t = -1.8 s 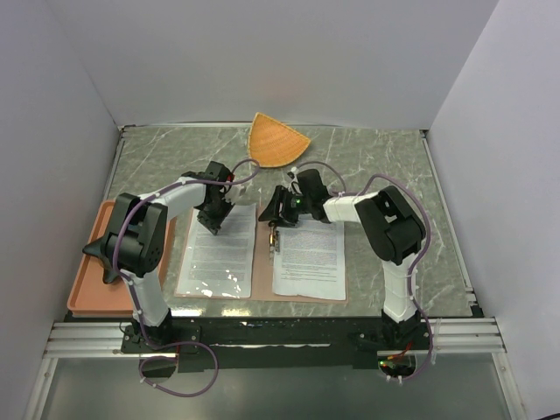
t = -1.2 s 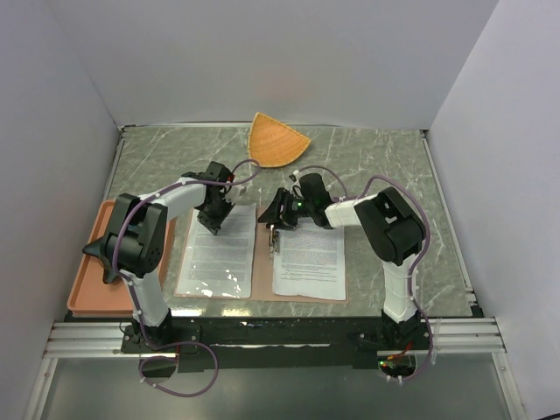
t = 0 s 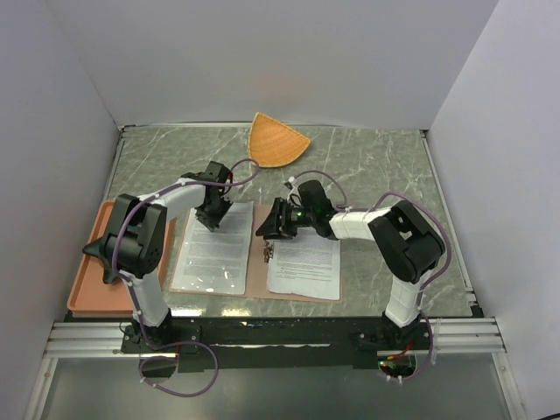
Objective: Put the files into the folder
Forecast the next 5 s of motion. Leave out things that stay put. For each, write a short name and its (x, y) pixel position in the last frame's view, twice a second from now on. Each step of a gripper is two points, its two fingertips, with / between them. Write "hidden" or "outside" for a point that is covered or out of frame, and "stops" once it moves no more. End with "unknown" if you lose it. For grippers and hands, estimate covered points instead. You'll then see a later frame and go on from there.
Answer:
robot's left gripper: (212, 229)/(213, 229) (202, 190)/(227, 202) (220, 182)/(244, 191) (253, 208)/(280, 218) (266, 218)/(290, 228) (262, 217)/(287, 226) (260, 219)/(284, 227) stops
robot's right gripper: (257, 232)/(263, 236) (256, 228)/(258, 228) (270, 234)/(293, 228) (292, 234)/(292, 234) (286, 235)/(286, 235) (287, 233)/(287, 233) (279, 232)/(279, 232) (263, 234)/(263, 234) (257, 240)/(257, 240) (256, 245)/(256, 245) (256, 247)/(256, 247)

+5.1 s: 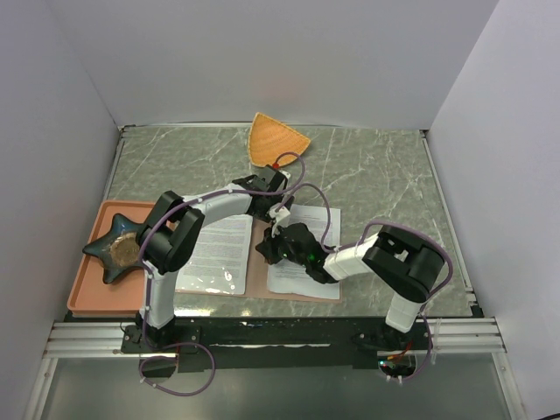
robot's right gripper: (256, 248)/(256, 248) (258, 250)/(258, 250) (258, 253)/(258, 253) (259, 259)/(259, 259) (257, 261)/(257, 261) (257, 239)/(257, 239) (263, 239)/(263, 239) (261, 241)/(261, 241) (261, 246)/(261, 246) stops

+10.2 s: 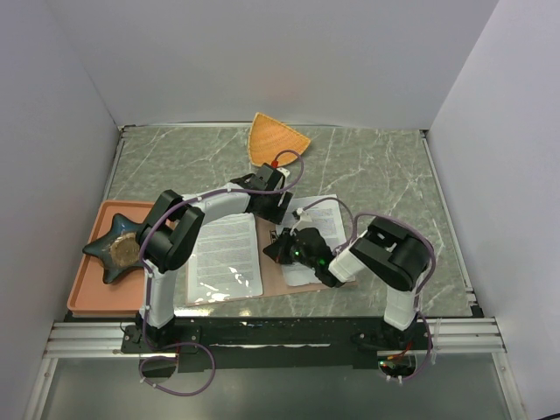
robot's left gripper: (260, 214)/(279, 222) (260, 214)/(279, 222) (260, 214)/(279, 222) (256, 214)/(276, 222) (236, 169)/(261, 175) (184, 210)/(208, 213) (183, 225)/(203, 228) (183, 229)/(203, 233) stops
robot's right gripper: (268, 253)/(268, 253) (267, 255)/(267, 255) (264, 253)/(264, 253) (265, 248)/(271, 248) (253, 233)/(277, 227) (270, 225)/(289, 220) (273, 239)/(288, 234) (272, 245)/(284, 241) (269, 242)/(278, 238) (269, 243)/(281, 238) (274, 241)/(279, 239)

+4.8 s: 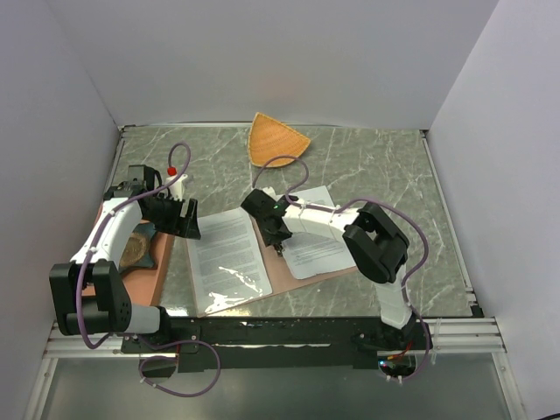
pinkish-brown clip folder: (268, 249) (277, 246) (283, 244) (292, 244) (299, 245) (299, 245) (299, 245) (298, 245) (295, 242) (290, 235) (285, 230)
white printed paper sheets: (312, 232) (321, 231) (327, 232) (335, 237) (341, 241) (341, 241) (341, 241) (340, 240) (339, 239) (335, 235) (330, 230)
robot's left gripper: (181, 232)/(200, 236) (181, 232)/(200, 236) (187, 231)/(206, 235) (189, 231)/(208, 235) (188, 231)/(207, 235) (188, 230)/(206, 234) (187, 230)/(206, 235) (186, 231)/(205, 235) (188, 235)/(209, 239) (195, 236)/(216, 238) (200, 233)/(221, 234)
robot's right gripper: (272, 241)/(281, 238) (276, 240)/(282, 238) (290, 238)/(294, 238) (288, 241)/(305, 239) (292, 236)/(307, 234) (297, 239)/(310, 237) (301, 242)/(313, 241) (301, 241)/(309, 240) (302, 240)/(309, 241) (298, 235)/(305, 237) (293, 232)/(299, 233)

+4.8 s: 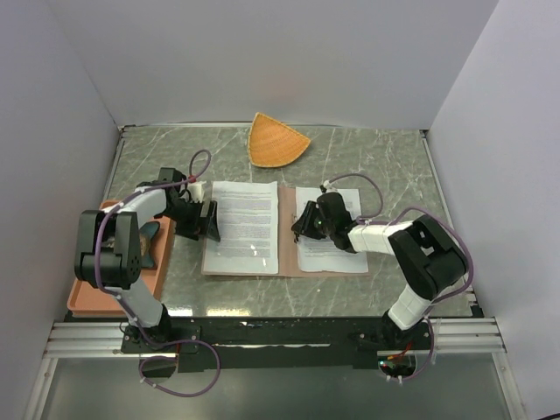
pinkish-brown clip folder: (286, 230) (283, 229) (278, 226) (271, 225) (264, 230) (274, 240) (277, 244) (277, 249) (277, 249) (279, 249) (284, 250)
white printed paper sheets: (331, 230) (328, 229) (323, 229) (312, 231) (292, 241) (286, 248) (285, 249) hidden hidden hidden hidden
robot's left gripper: (198, 238)/(219, 239) (210, 226)/(228, 226) (219, 217)/(219, 217) (218, 203)/(219, 203) (225, 204)/(232, 203) (263, 208)/(270, 207) (277, 213)/(281, 211) (255, 194)/(269, 202) (209, 229)/(228, 240) (228, 228)/(245, 245) (227, 230)/(244, 247)
robot's right gripper: (295, 232)/(300, 234) (292, 230)/(298, 231) (282, 229)/(290, 231) (266, 229)/(278, 231) (248, 240)/(258, 241) (247, 245)/(258, 247) (306, 213)/(329, 217) (321, 231)/(347, 235) (308, 240)/(332, 244) (299, 236)/(323, 239) (300, 235)/(326, 239)

